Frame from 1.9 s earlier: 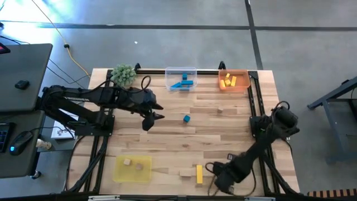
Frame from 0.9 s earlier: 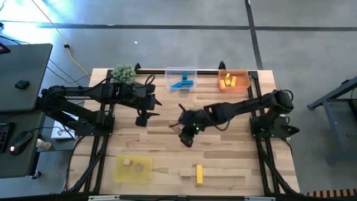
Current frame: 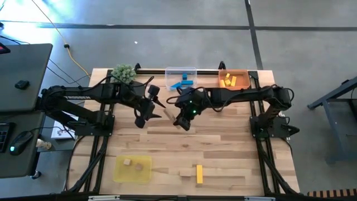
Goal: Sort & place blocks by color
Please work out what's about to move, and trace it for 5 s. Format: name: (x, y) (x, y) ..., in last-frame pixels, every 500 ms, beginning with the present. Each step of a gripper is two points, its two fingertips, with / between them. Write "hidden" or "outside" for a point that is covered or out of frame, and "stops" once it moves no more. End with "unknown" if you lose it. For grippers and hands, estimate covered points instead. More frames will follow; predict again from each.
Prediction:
long wooden block: (172, 118) (169, 119) (168, 120) (167, 121) (166, 121) (159, 127) (152, 134) (143, 145) (135, 157) (133, 165) (133, 169)
robot's left gripper: (165, 108)/(162, 116) (166, 111)/(162, 119) (165, 115)/(162, 120) (164, 117)/(163, 119) (164, 117)/(163, 119) (158, 122)/(157, 123) (151, 131)/(150, 133) (140, 143)/(140, 144) (129, 156)/(129, 157) (128, 164)/(128, 165) (128, 168)/(129, 170)
robot's right gripper: (174, 124)/(175, 121) (171, 125)/(172, 122) (170, 123)/(171, 121) (170, 123)/(170, 121) (169, 123)/(170, 118) (169, 118)/(171, 113) (173, 120)/(173, 114) (176, 122)/(176, 116) stops

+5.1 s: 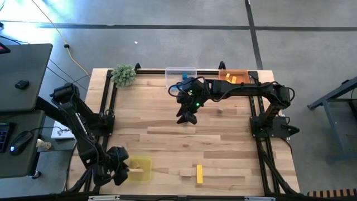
robot's left gripper: (128, 168)/(129, 171) (130, 164)/(131, 169) (141, 140)/(142, 146) (144, 115)/(145, 121) (142, 99)/(144, 105) (140, 89)/(143, 95) (140, 88)/(143, 93) (141, 86)/(143, 92) (143, 87)/(146, 92) (144, 87)/(147, 92) (146, 86)/(149, 90)
robot's right gripper: (177, 123)/(177, 117) (179, 123)/(179, 117) (181, 115)/(183, 108) (188, 118)/(191, 111) (186, 119)/(190, 113) (183, 119)/(187, 113) (184, 121)/(188, 115) (185, 117)/(187, 115) (177, 106)/(179, 103) (176, 79)/(178, 76) (185, 83)/(187, 80)

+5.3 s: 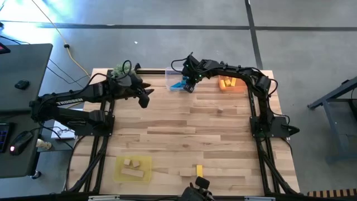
robot's left gripper: (151, 86)/(154, 90) (153, 87)/(155, 91) (154, 88)/(157, 94) (158, 97)/(159, 104) (161, 104)/(161, 112) (172, 116)/(172, 125) (179, 135)/(179, 144) (181, 149)/(181, 158) (181, 161)/(180, 170) (185, 171)/(183, 180) (185, 171)/(183, 180)
robot's right gripper: (187, 83)/(189, 80) (186, 82)/(189, 77) (185, 75)/(189, 70) (179, 67)/(184, 62) (177, 72)/(182, 67) (183, 80)/(188, 75) (185, 80)/(190, 75) stops

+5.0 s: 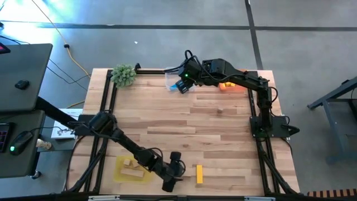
short wooden block: (185, 173) (185, 173) (184, 168) (177, 154) (160, 151) (142, 153) (132, 161) (129, 169) (130, 171) stops
robot's left gripper: (185, 171)/(183, 180) (185, 172)/(184, 180) (185, 170)/(184, 174) (178, 149)/(178, 154) (158, 141)/(158, 145) (139, 144)/(140, 149) (128, 154)/(128, 158) (128, 168)/(127, 173) (132, 167)/(131, 173) (134, 157)/(133, 165) (136, 130)/(136, 138)
robot's right gripper: (185, 79)/(191, 74) (185, 79)/(191, 75) (186, 79)/(192, 75) (187, 81)/(192, 75) (188, 81)/(193, 75) (188, 81)/(193, 75) (188, 81)/(193, 76) (188, 82)/(193, 76) (187, 90)/(192, 84) (192, 93)/(196, 87) (191, 103)/(195, 97)

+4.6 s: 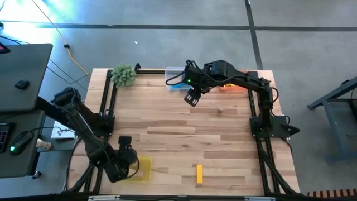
long yellow block: (199, 174) (199, 174) (199, 174) (199, 174) (199, 174) (199, 174) hidden hidden hidden hidden (191, 133)
robot's left gripper: (134, 153)/(133, 161) (136, 125)/(137, 133) (134, 109)/(135, 116) (133, 102)/(135, 110) stops
robot's right gripper: (192, 94)/(196, 88) (192, 108)/(196, 101) (199, 118)/(204, 112) (198, 135)/(204, 131) (198, 152)/(206, 150) (194, 167)/(203, 166) (196, 174)/(205, 173) (195, 176)/(203, 174) (198, 170)/(201, 169) (196, 155)/(198, 153) (193, 135)/(195, 133)

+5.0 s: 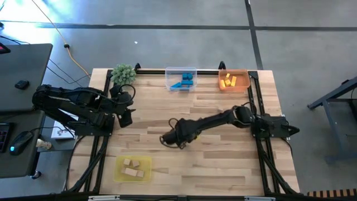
long yellow block: (191, 133) hidden hidden hidden hidden (227, 79) (228, 81) (228, 82) (228, 82) hidden hidden
robot's left gripper: (133, 102)/(135, 110) (133, 102)/(135, 109) (133, 102)/(136, 109) (133, 96)/(137, 102) (131, 90)/(135, 95) (131, 86)/(136, 91) stops
robot's right gripper: (193, 135)/(195, 133) (191, 113)/(193, 110) (198, 84)/(200, 81) (210, 72)/(212, 69) (225, 74)/(227, 72) (231, 78)/(233, 76) (233, 79)/(237, 77) (231, 79)/(236, 77) (222, 86)/(228, 84) (219, 99)/(224, 96) (221, 108)/(224, 104)

